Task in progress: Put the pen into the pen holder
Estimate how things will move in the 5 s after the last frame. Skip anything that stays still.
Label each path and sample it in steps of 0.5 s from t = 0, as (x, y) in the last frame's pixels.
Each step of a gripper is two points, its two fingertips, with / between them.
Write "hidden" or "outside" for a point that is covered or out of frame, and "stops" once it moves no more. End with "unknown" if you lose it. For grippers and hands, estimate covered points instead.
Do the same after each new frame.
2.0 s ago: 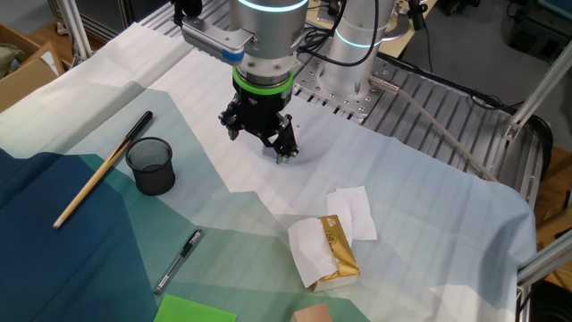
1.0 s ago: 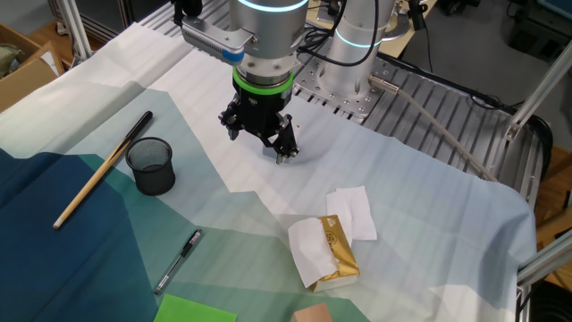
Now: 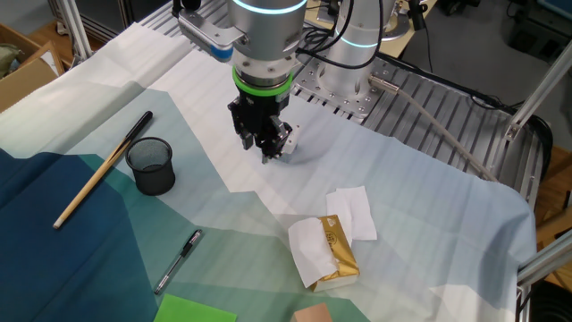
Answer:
gripper: (267, 161)/(249, 147) (259, 155)/(258, 154) (259, 154)/(259, 154) (258, 155)/(258, 155) (258, 160)/(258, 160) (252, 172)/(252, 172) (238, 186)/(238, 186) (218, 197)/(218, 197) (206, 207)/(206, 207) stops

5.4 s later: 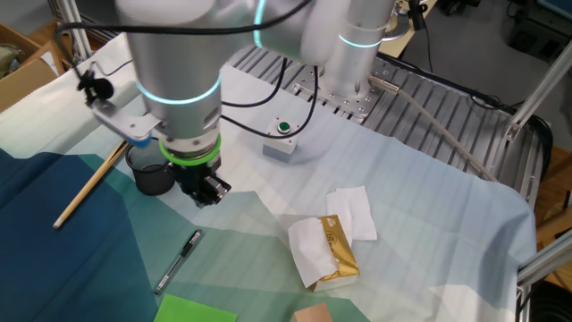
gripper: (202, 205)/(202, 205) (203, 204)/(203, 204) (203, 204)/(203, 204) (202, 207)/(202, 207) (202, 207)/(202, 207) (189, 211)/(189, 211) (172, 225)/(172, 225) (173, 238)/(173, 238) (182, 236)/(181, 235) (193, 244)/(179, 232) (200, 242)/(186, 231)

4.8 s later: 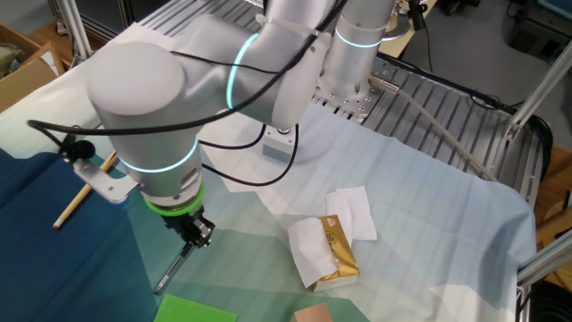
black and clear pen: (178, 262) (178, 262) (179, 262) (180, 262) (180, 262) (179, 261) (178, 259) (176, 254) (171, 245) (168, 236) (164, 223)
gripper: (200, 243)/(185, 232) (196, 244)/(181, 233) (197, 243)/(184, 234) (196, 240)/(189, 235) (196, 241)/(189, 236) (197, 242)/(190, 237) (198, 242)/(192, 238) (191, 238)/(187, 236) (192, 232)/(189, 229) (190, 209)/(187, 206) (192, 199)/(190, 195)

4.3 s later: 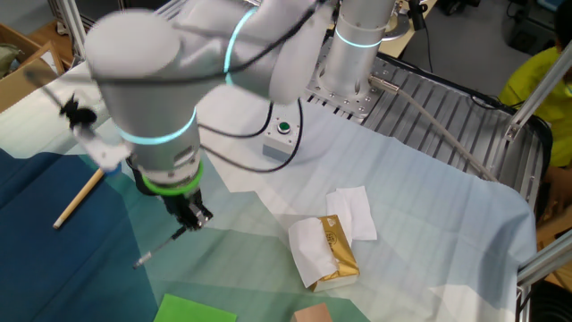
black and clear pen: (169, 241) (165, 228) (162, 215) (160, 206) (161, 206) (160, 206) (162, 205) (161, 186) (164, 167) (162, 163) (158, 162)
gripper: (193, 225)/(190, 222) (189, 205)/(187, 201) (191, 199)/(190, 195) (191, 200)/(190, 195) (191, 200)/(190, 196) (191, 200)/(190, 196) (191, 200)/(190, 196) (189, 190)/(188, 186) (193, 166)/(193, 162) (196, 162)/(196, 157) (182, 164)/(183, 160)

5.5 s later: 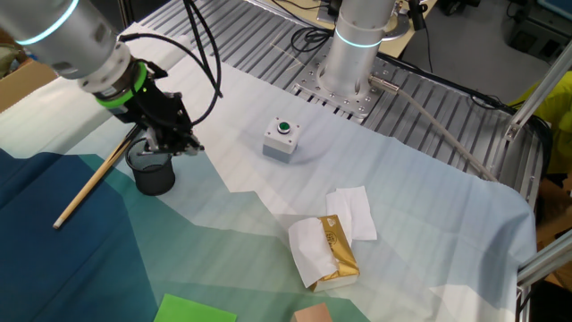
black and clear pen: (171, 151) (174, 145) (168, 147) (172, 148) (181, 151) stops
gripper: (194, 152)/(195, 147) (196, 145)/(197, 140) (188, 147)/(189, 143) (194, 145)/(195, 141) (191, 149)/(194, 134) (192, 156)/(197, 122) (195, 149)/(197, 123) (202, 142)/(203, 119) (197, 143)/(197, 122) (197, 140)/(197, 126) (197, 147)/(196, 132)

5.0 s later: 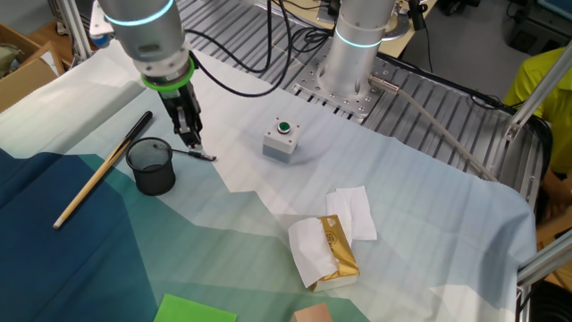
gripper: (197, 147)/(196, 133) (197, 155)/(197, 141) (199, 160)/(199, 147) (198, 163)/(199, 149) (198, 164)/(201, 150) (200, 165)/(202, 152) (200, 164)/(203, 151) (201, 165)/(203, 151) (202, 161)/(203, 155) stops

